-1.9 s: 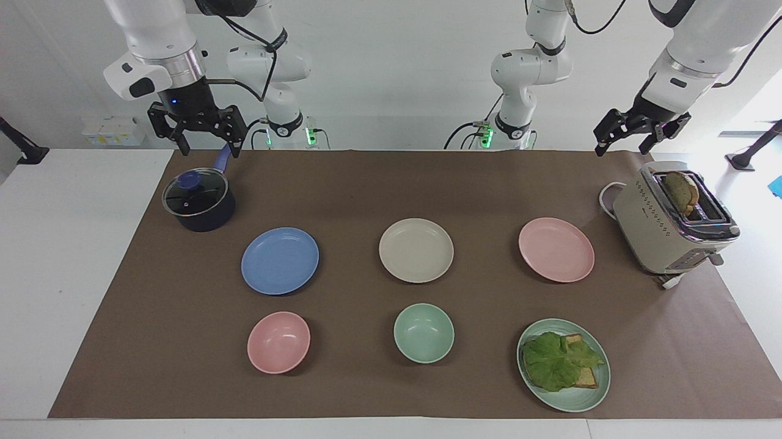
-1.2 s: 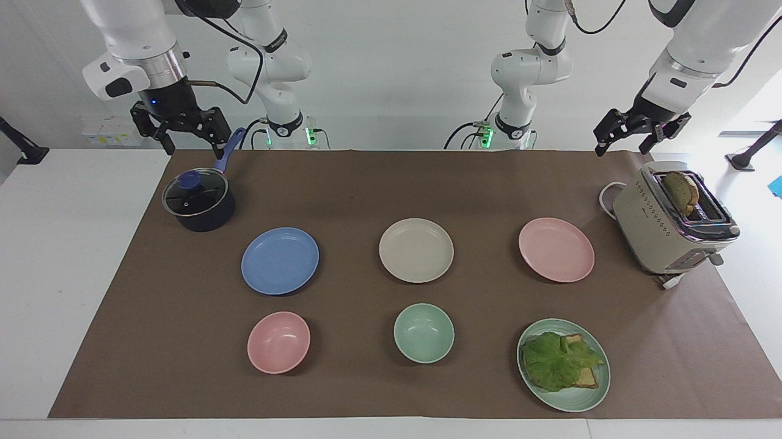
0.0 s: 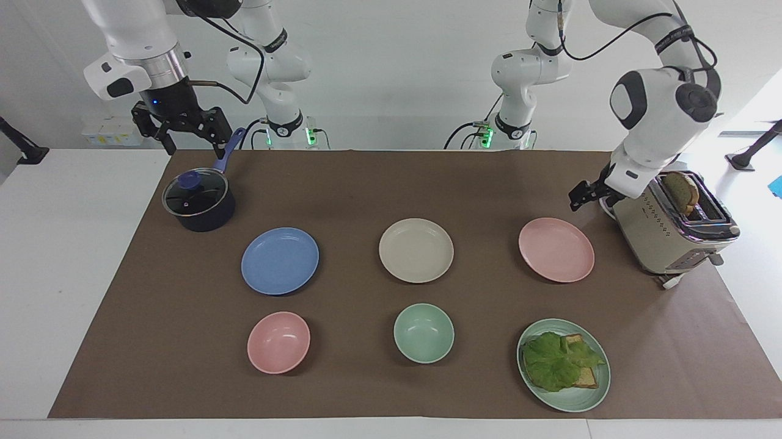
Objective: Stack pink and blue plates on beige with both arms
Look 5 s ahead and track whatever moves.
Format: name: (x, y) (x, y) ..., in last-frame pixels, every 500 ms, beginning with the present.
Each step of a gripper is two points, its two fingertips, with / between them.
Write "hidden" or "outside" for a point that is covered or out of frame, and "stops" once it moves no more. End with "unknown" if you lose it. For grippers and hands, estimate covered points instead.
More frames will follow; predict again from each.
pink plate: (556, 250) (556, 250) (555, 250) (548, 243) (509, 222) (442, 215) (420, 235) (415, 249) stops
robot's left gripper: (577, 207)/(610, 203) (566, 232)/(594, 226) (573, 237)/(587, 232) (578, 232)/(580, 231) (545, 206)/(546, 205) (471, 198)/(473, 197) (453, 222)/(456, 222) (453, 227)/(479, 220) (554, 214)/(590, 211) (594, 158)/(638, 158) (595, 155)/(639, 155)
robot's right gripper: (174, 152)/(220, 156) (174, 152)/(220, 156) (174, 152)/(220, 156) (175, 152)/(221, 156) (176, 155)/(222, 158) (176, 155)/(222, 158) (176, 156)/(222, 159) (176, 170)/(221, 174) (188, 216)/(229, 217) (207, 259)/(244, 260) (225, 274)/(258, 272)

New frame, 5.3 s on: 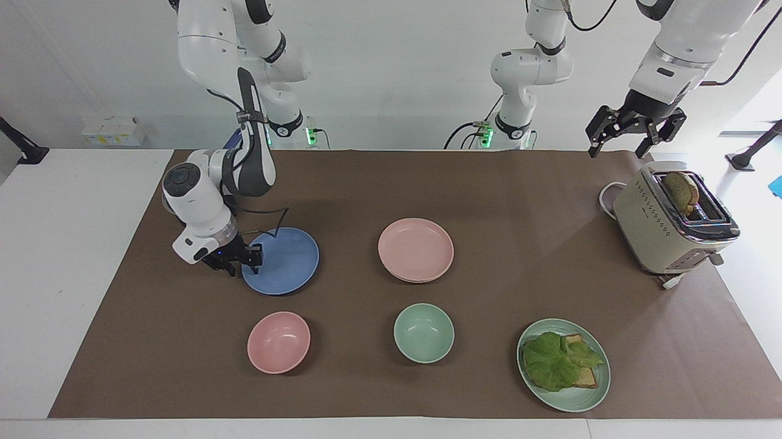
blue plate: (280, 261) (291, 257) (308, 252) (358, 239) (399, 233) (412, 235) (416, 240) (415, 243) stops
robot's right gripper: (234, 274)/(256, 272) (248, 273)/(251, 273) (266, 256)/(268, 255) (321, 240)/(323, 240) (359, 236)/(361, 235) (381, 238)/(383, 238) (381, 243)/(382, 243) (379, 243)/(381, 243) (366, 249)/(393, 243) (299, 240)/(336, 236) (225, 181)/(265, 181)

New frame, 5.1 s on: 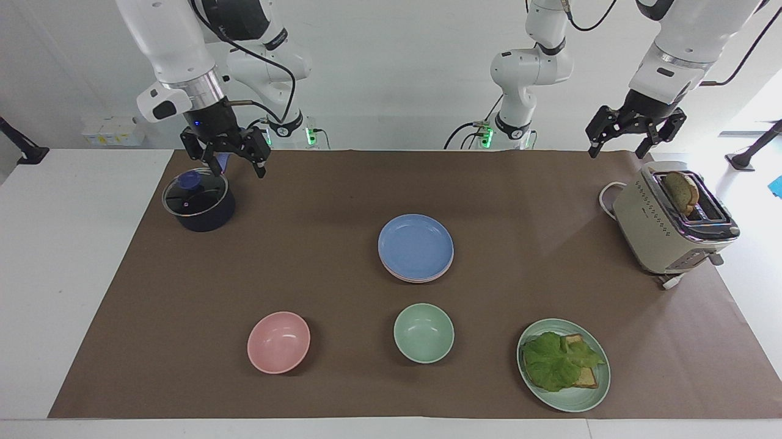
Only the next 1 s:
robot's right gripper: (221, 175)/(261, 176) (193, 154)/(237, 159) (193, 157)/(237, 162)

